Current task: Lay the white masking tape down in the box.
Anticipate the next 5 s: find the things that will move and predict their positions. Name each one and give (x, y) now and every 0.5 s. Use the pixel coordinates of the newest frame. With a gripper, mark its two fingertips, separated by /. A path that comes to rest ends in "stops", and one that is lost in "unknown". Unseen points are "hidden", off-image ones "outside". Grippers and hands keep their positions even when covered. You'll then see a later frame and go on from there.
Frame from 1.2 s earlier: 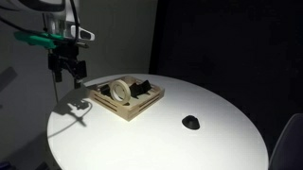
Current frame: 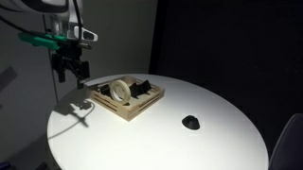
white masking tape roll: (120, 93) (120, 93) (120, 93) (120, 93) (129, 96) (131, 98) stops
gripper: (80, 89)/(63, 83) (86, 89)/(75, 84) (98, 86)/(96, 85) (107, 89)/(107, 89) (125, 84)/(125, 84) (122, 86)/(122, 86) (111, 87)/(111, 87) (111, 76)/(111, 76) (97, 69)/(97, 69) (79, 65)/(79, 65) (76, 66)/(76, 66)

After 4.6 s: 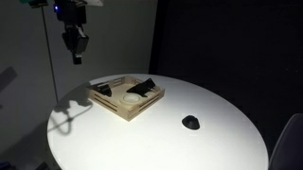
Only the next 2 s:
gripper: (78, 65)/(78, 65) (76, 66)/(76, 66) (78, 69)/(74, 66) (81, 67)/(71, 61) (81, 67)/(71, 61)

